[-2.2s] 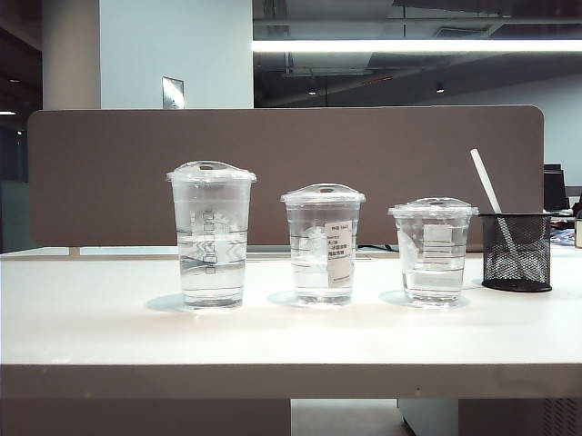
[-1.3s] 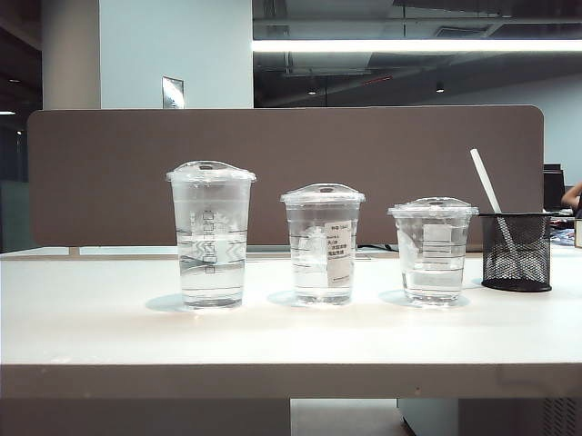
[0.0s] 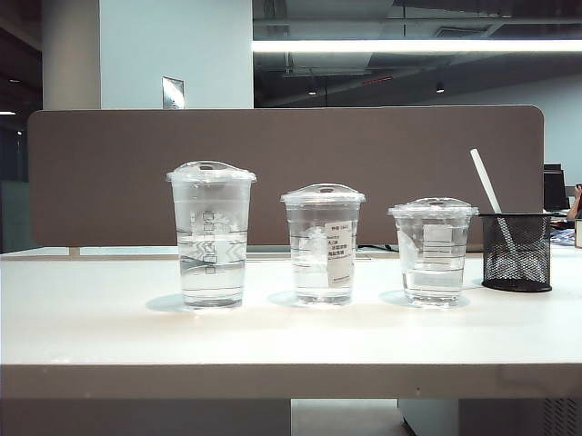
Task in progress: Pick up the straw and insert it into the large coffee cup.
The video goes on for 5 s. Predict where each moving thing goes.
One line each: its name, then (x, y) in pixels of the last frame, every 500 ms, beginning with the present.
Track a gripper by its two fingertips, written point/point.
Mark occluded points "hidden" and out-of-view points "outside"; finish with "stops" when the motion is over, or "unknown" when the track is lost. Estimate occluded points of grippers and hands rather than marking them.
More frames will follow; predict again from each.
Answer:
white straw: (499, 215) (499, 215) (499, 215) (499, 215) (499, 215) (497, 210) (492, 198) (467, 114) (342, 29) (248, 52) (209, 70)
black mesh pen holder: (517, 253) (517, 253) (517, 253) (517, 253) (517, 253) (516, 252) (515, 252) (506, 251) stops
robot's right gripper: outside outside outside (552, 60)/(552, 60) (507, 148)/(532, 138) (472, 194)/(493, 185) (469, 169)/(470, 169) (467, 52)/(467, 51) outside outside outside

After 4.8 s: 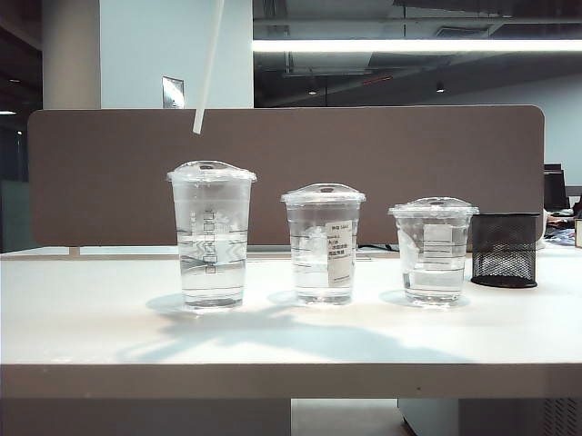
white straw: (210, 64) (208, 78) (209, 75) (216, 82) (220, 89) (213, 136) (209, 196) (208, 207) stops
robot's right gripper: outside outside outside outside outside/(206, 0) (192, 54)/(193, 55) (173, 68)/(206, 81) outside outside outside outside

